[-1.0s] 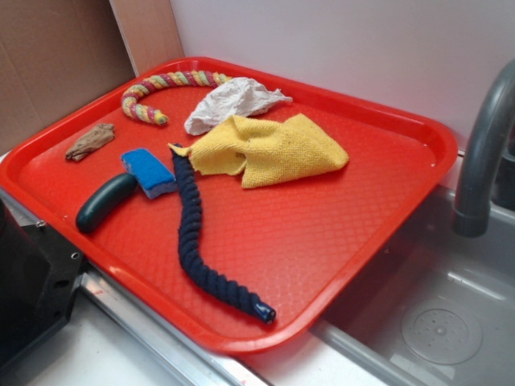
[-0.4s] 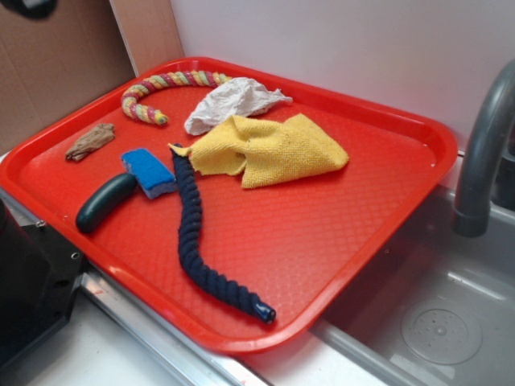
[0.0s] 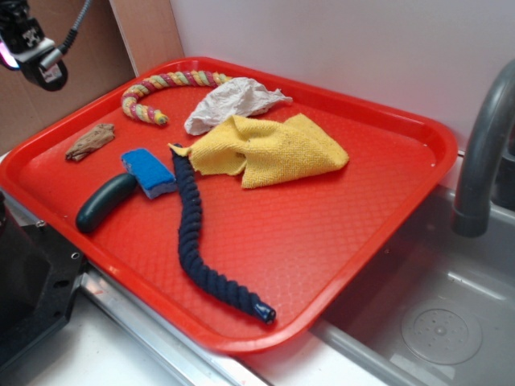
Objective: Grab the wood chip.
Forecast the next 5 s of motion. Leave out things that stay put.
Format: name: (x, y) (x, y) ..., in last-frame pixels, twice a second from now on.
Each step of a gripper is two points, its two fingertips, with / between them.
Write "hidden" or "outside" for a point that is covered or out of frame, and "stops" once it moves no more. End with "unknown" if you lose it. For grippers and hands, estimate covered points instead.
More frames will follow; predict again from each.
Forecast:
brown wood chip: (90, 142) (91, 142) (96, 144) (96, 144) (93, 146) (93, 146) (93, 146) (93, 146) (93, 146) (99, 122) (106, 78)
robot's right gripper: (24, 68)/(56, 84) (72, 116)/(98, 127) (60, 159)/(83, 179) (44, 173)/(63, 190) (110, 128)/(124, 139) (104, 122)/(131, 143) (74, 116)/(103, 136) (74, 136)/(102, 153) (97, 143)/(115, 157) (99, 147)/(113, 158) (118, 65)/(138, 70)

